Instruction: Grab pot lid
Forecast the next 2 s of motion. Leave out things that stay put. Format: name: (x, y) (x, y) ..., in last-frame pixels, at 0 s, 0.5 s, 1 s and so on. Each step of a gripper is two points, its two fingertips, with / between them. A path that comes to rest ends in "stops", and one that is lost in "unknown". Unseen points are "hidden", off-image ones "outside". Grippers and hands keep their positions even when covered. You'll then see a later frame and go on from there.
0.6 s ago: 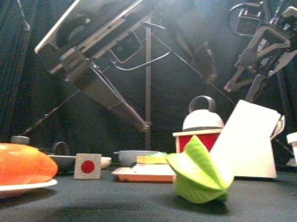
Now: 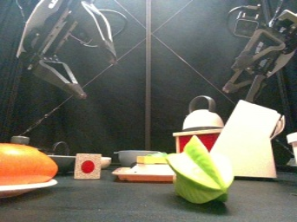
left gripper: (84, 97)/(114, 62) (78, 82)/(96, 55) (53, 101)/(63, 89) (39, 117)/(44, 116) (22, 131)/(31, 131)

